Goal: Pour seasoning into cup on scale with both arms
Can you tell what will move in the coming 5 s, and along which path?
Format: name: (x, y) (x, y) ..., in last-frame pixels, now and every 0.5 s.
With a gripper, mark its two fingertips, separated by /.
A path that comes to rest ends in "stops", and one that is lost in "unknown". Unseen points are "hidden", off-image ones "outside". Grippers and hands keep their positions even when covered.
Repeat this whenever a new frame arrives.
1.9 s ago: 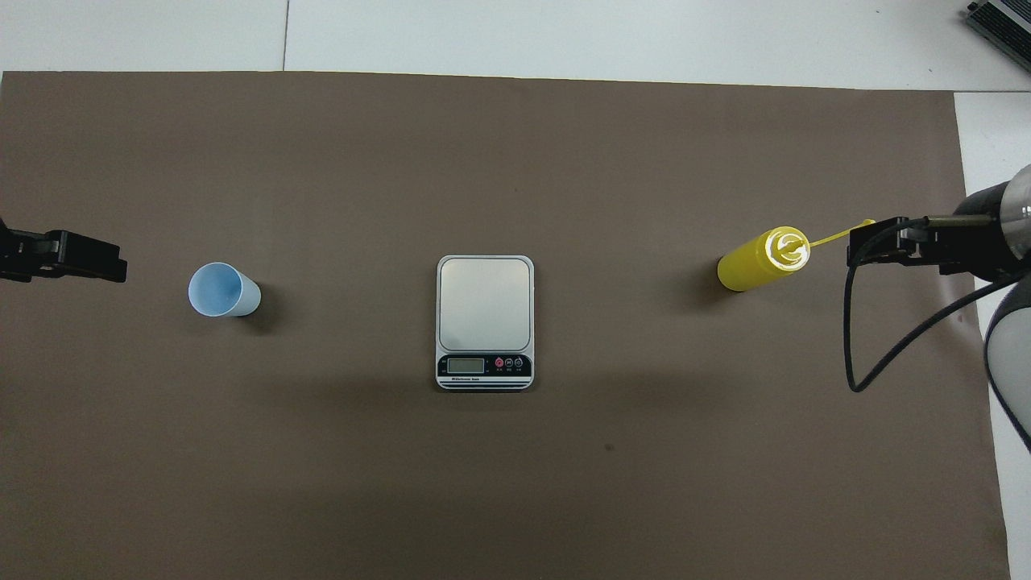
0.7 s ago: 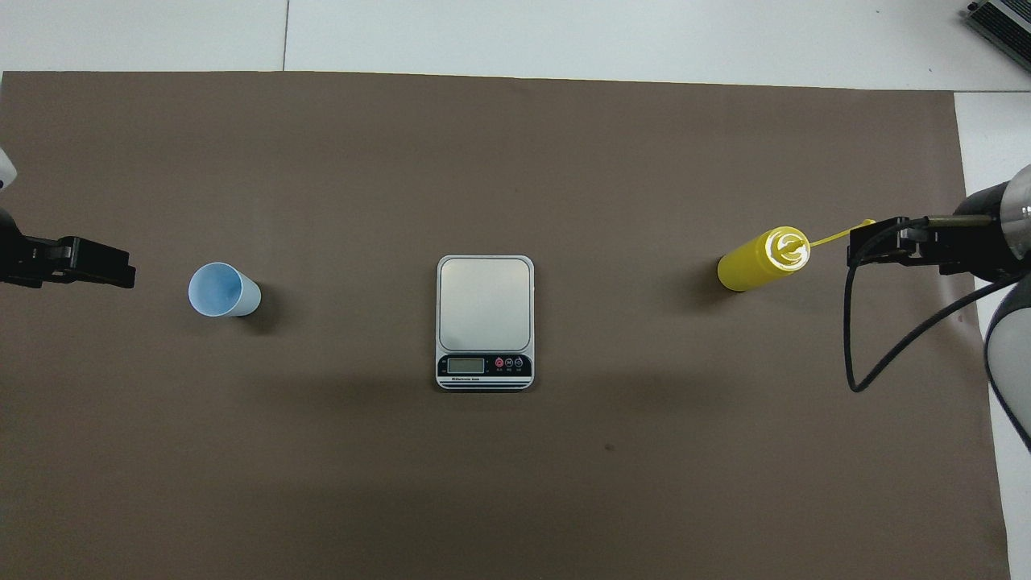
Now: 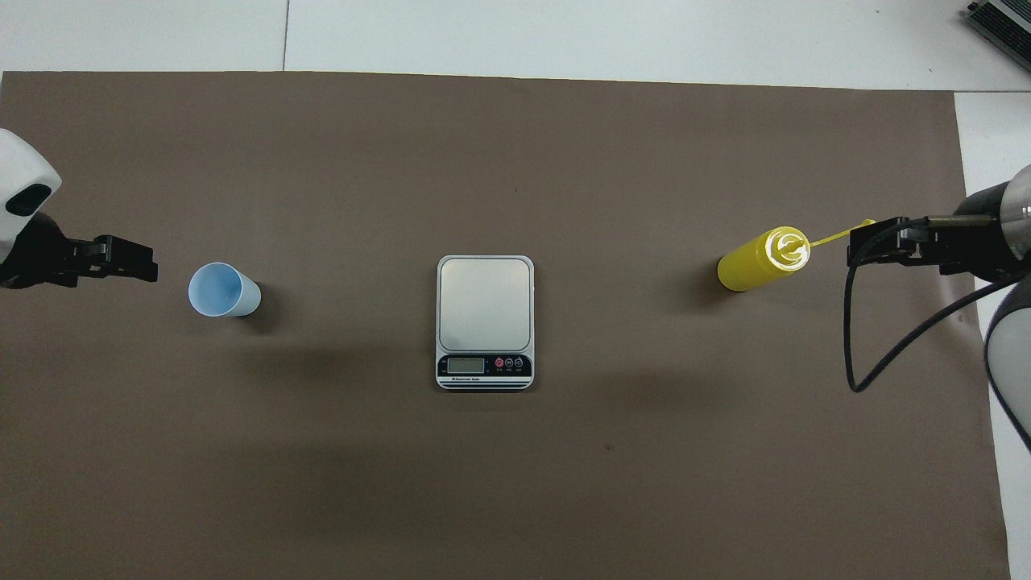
light blue cup: (226, 292) (226, 292) (226, 292) (226, 292) (226, 292) (220, 277) (213, 256) (271, 238) (403, 240) (471, 273) (480, 288)
robot's left gripper: (147, 271)/(70, 277) (171, 252)/(103, 261) (203, 272)/(141, 285) (215, 289)/(154, 302) (225, 289)/(170, 300) (206, 296)/(202, 297) (188, 265)/(186, 265) (248, 245)/(246, 245) (386, 246)/(384, 247) (448, 279)/(446, 280) (458, 296)/(457, 296)

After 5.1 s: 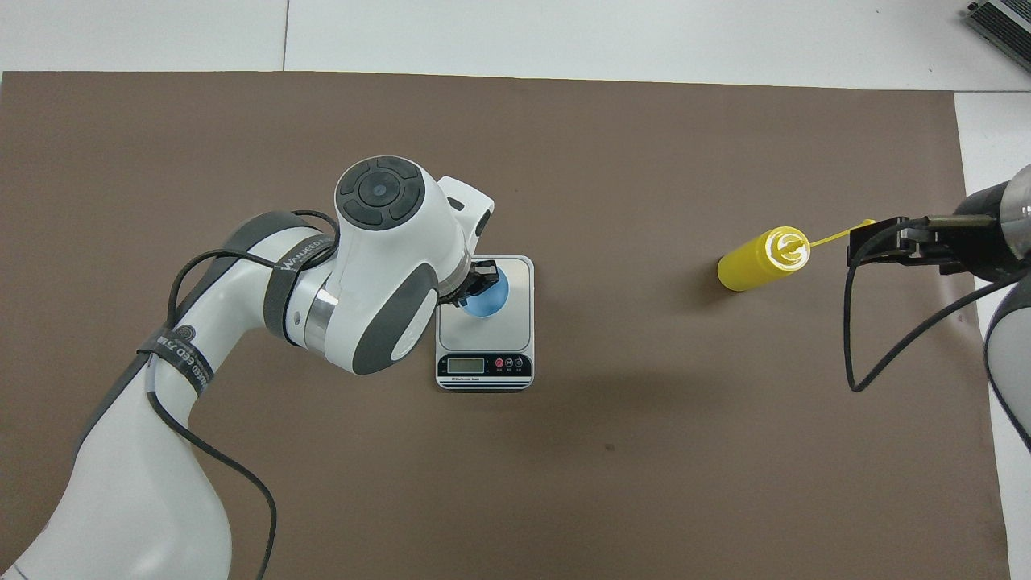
robot's left gripper: (460, 295)/(458, 296) (465, 306)/(463, 306) (465, 307)/(460, 308) (464, 271)/(409, 288) (374, 226)/(305, 243) (216, 231)/(137, 237) (131, 253)/(49, 250) (126, 259)/(41, 255) (98, 263)/(8, 260) (108, 271)/(18, 273) (103, 271)/(13, 274)
robot's right gripper: (943, 262)/(855, 255) (943, 263)/(855, 256) (942, 263)/(854, 256) (943, 263)/(855, 256) (952, 264)/(870, 265) (994, 258)/(916, 272) (966, 256)/(908, 285) (907, 261)/(868, 304) (865, 260)/(831, 304) (831, 252)/(798, 295) (800, 246)/(766, 286)

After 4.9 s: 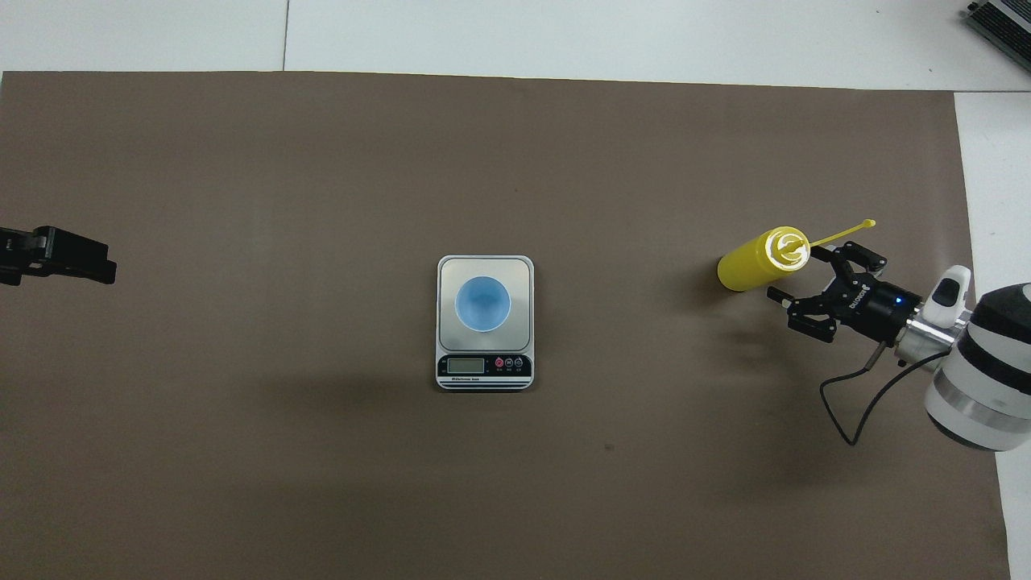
yellow squeeze bottle: (762, 259) (762, 259) (765, 253) (760, 255) (765, 240) (745, 207) (738, 178) (663, 177) (610, 179) (593, 180) (588, 199)
robot's right gripper: (803, 247)/(770, 288) (772, 241)/(737, 280) (776, 228)/(739, 267) (767, 225)/(732, 265) (754, 222)/(731, 246) (729, 193)/(709, 212) (724, 166)/(704, 187) (659, 170)/(641, 193) (620, 168)/(604, 195) (623, 166)/(611, 197) (592, 176)/(587, 205)

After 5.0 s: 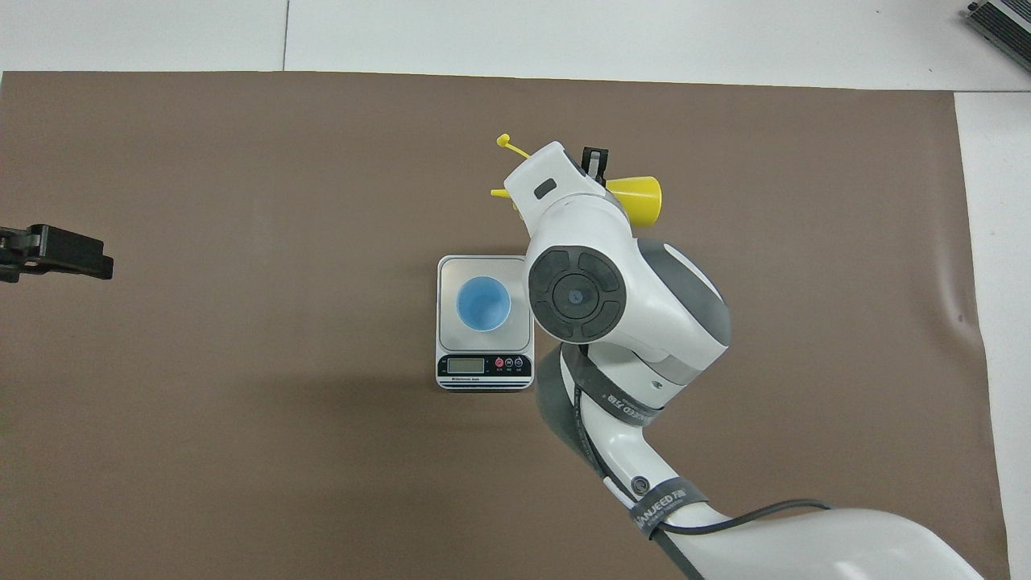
yellow squeeze bottle: (588, 200) (577, 228) (576, 247) (579, 251) (578, 252) (575, 253) (576, 252) (581, 250) (586, 246) (619, 239) (637, 221)
robot's right gripper: (591, 176)/(587, 205) (575, 204)/(579, 230) (575, 225)/(583, 249) (575, 229)/(584, 253) (574, 229)/(585, 252) (569, 231)/(581, 254) (570, 229)/(584, 251) (574, 228)/(588, 250) (580, 222)/(591, 246) (611, 216)/(613, 244) (656, 203)/(646, 232)

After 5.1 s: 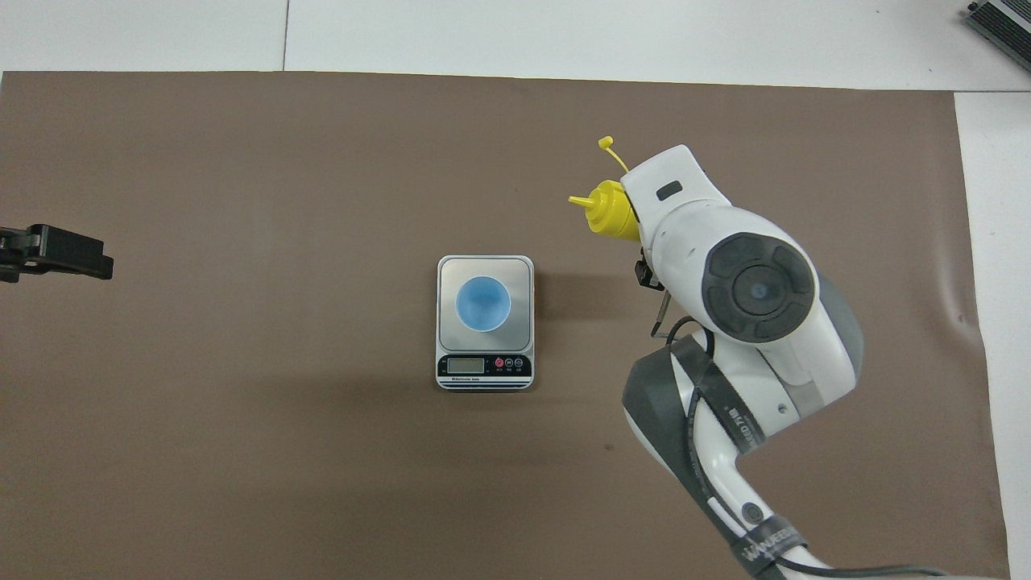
yellow squeeze bottle: (640, 217) (731, 188) (772, 191) (769, 206) (762, 218) (753, 228) (749, 241) stops
robot's right gripper: (662, 200)/(652, 229) (727, 178)/(716, 208) (762, 177)/(748, 204) (748, 189)/(732, 213) (747, 197)/(729, 218) (741, 207)/(722, 225) (730, 221)/(712, 239) (740, 229)/(723, 247) (769, 213)/(728, 254) (782, 205)/(735, 248) (784, 202)/(735, 247)

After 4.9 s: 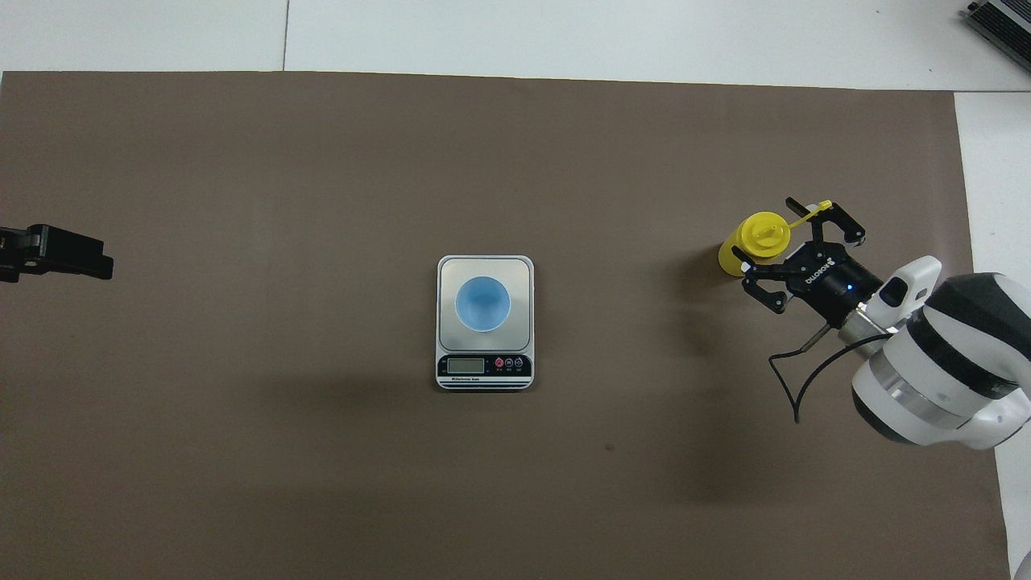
robot's right gripper: (784, 202)/(734, 246) (801, 209)/(750, 251) (813, 229)/(762, 268) (845, 264)/(791, 299) (873, 263)/(819, 302) (928, 238)/(879, 287) (972, 184)/(931, 242) (995, 144)/(959, 212) (976, 116)/(935, 190) (940, 135)/(883, 199) (896, 186)/(822, 223)

